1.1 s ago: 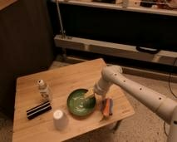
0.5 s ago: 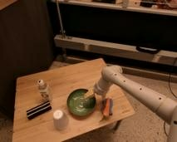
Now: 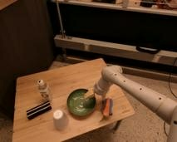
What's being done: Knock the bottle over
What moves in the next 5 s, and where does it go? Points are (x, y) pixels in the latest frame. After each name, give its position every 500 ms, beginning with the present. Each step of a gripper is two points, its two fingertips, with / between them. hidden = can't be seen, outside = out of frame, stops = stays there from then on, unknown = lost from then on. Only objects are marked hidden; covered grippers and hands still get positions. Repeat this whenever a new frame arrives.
robot's right gripper: (100, 99)/(85, 99) (100, 99)/(85, 99) (100, 99)/(85, 99) (99, 90)/(83, 92) (87, 69)/(77, 71) (76, 68)/(75, 69) (60, 79)/(60, 79) (50, 80)/(49, 80) (48, 74)/(47, 75) (36, 79)/(36, 80) (31, 81)/(30, 82)

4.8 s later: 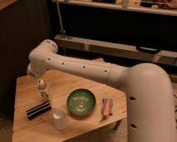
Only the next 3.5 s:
small clear bottle with white cap: (45, 91) (45, 91) (45, 91) (46, 92) (47, 92) (47, 88) (47, 81) (36, 78)
robot's right gripper: (32, 81)/(31, 82) (29, 81)/(28, 82) (31, 82)/(30, 83) (37, 78)/(37, 79) (49, 80)/(48, 81) (62, 77)/(61, 78) (61, 77)/(61, 78) (63, 75)/(59, 80)

